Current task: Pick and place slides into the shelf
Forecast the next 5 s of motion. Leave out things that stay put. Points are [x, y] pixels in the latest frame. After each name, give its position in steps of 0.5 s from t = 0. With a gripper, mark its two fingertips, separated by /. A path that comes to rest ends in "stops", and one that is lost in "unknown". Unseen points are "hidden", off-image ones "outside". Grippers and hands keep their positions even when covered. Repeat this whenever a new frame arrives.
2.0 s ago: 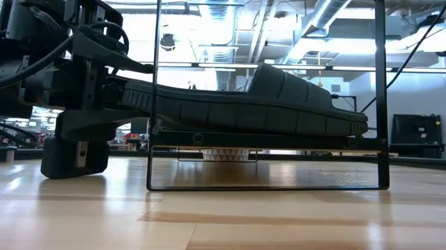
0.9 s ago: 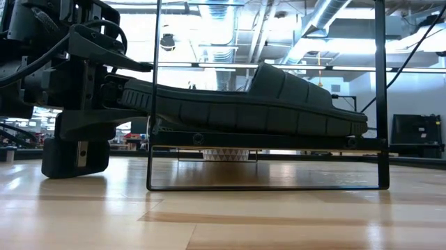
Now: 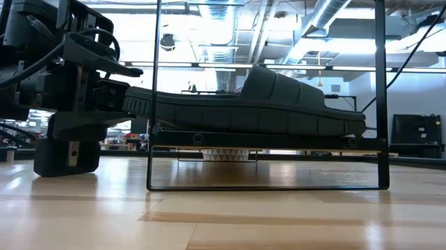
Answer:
robot's left gripper: [124, 149]/[131, 114] [113, 149]/[118, 111] [109, 149]/[115, 111] [104, 149]/[110, 110] [77, 149]/[83, 110] [36, 160]/[43, 127] [116, 72]/[111, 45] outside outside outside outside
robot's right gripper: outside outside outside outside outside outside outside [341, 13]/[360, 22] [321, 0]/[340, 19] [312, 17]/[330, 25] outside

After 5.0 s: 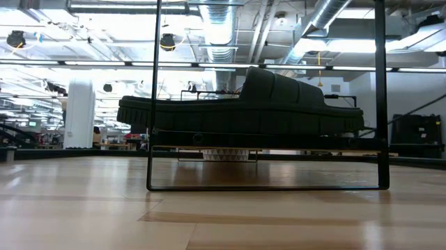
robot's right gripper: outside [322, 1]/[322, 8] [343, 15]/[343, 16] [356, 30]/[356, 30] [349, 64]/[349, 64] [333, 56]/[333, 56] [321, 50]/[321, 50] [316, 84]/[316, 84] [323, 84]/[323, 84] [322, 85]/[322, 85] [317, 80]/[317, 80]

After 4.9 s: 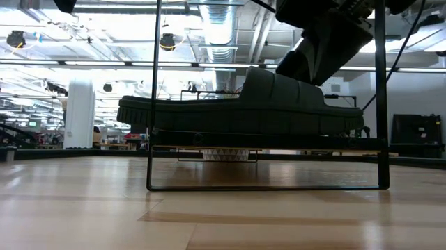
black slide sandal: [242, 110] [236, 109] [226, 110] [227, 110] [241, 110] [241, 110] [241, 110] [241, 110] [234, 110] [220, 110] [216, 110]
black metal shelf rack: [268, 97] [261, 97] [254, 99] [254, 101] [275, 100] [275, 100] [275, 100] [274, 100] [263, 99] [244, 97] [240, 97]
robot's left gripper: outside outside outside outside outside outside [82, 5]/[82, 4] [74, 28]/[74, 27] [71, 30]/[70, 29] stops
robot's right gripper: [317, 79]/[317, 79] [312, 88]/[312, 88] [296, 95]/[296, 95] [297, 106]/[297, 106] [303, 85]/[303, 85] [335, 91]/[335, 91] [362, 84]/[362, 84] [388, 87]/[388, 87] [388, 103]/[388, 103] [366, 94]/[366, 94] [347, 96]/[347, 96]

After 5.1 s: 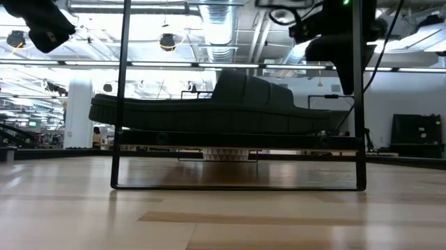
robot's left gripper: [74, 32]/[73, 31] [80, 34]/[79, 33] [91, 21]/[90, 20] [85, 16]/[85, 15] [79, 26]/[79, 25] [80, 36]/[80, 35] [96, 65]/[96, 65] [97, 82]/[97, 82] stops
robot's right gripper: [348, 94]/[348, 94] [320, 45]/[320, 45] outside [359, 3]/[359, 3] [358, 38]/[358, 38] [359, 67]/[359, 67] [357, 83]/[357, 83] [355, 110]/[355, 110] stops

